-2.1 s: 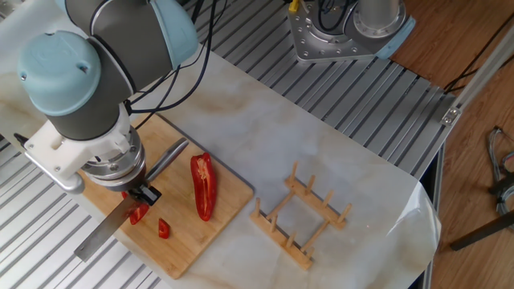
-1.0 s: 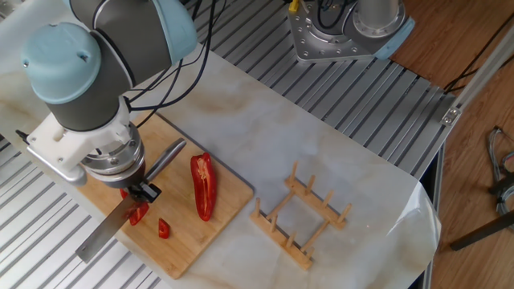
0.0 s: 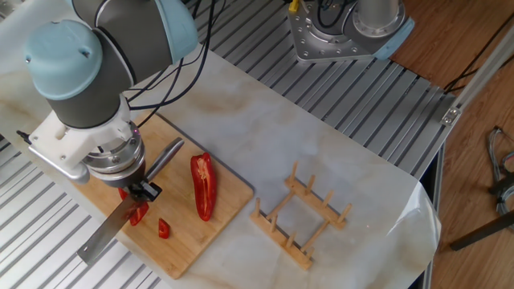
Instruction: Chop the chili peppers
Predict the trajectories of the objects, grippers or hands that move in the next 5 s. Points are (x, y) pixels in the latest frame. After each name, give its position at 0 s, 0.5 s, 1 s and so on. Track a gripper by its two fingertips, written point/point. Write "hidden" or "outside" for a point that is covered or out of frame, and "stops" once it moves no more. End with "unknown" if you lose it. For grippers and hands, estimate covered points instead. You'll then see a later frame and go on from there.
steel kitchen knife: (130, 201) (133, 204) (141, 210) (143, 211) (143, 212) (146, 208) (151, 201) (151, 202) (150, 203) (149, 204) (144, 200)
red chili slice: (139, 213) (144, 216) (150, 223) (153, 224) (154, 224) (157, 220) (164, 212) stops
large red chili piece: (127, 192) (130, 195) (137, 200) (139, 201) (140, 201) (143, 198) (149, 192) stops
gripper: (140, 198)/(140, 198) (143, 199)/(142, 199) (149, 206)/(148, 205) (154, 206)/(153, 206) (155, 204)/(155, 203) (158, 197)/(158, 197) (160, 195)/(159, 195) (158, 193)/(157, 193) (157, 194)/(156, 193) (158, 199)/(157, 199) (155, 196)/(154, 196)

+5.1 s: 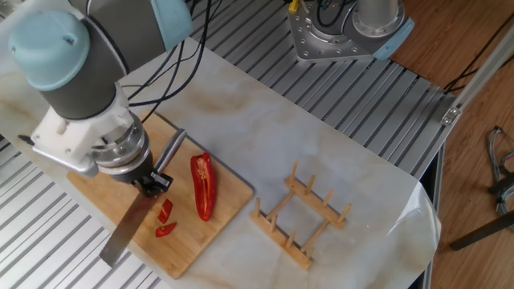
steel kitchen knife: (143, 198) (140, 183) (141, 181) (142, 179) stops
gripper: (152, 192)/(151, 192) (149, 176)/(148, 176) (149, 173)/(149, 172) stops

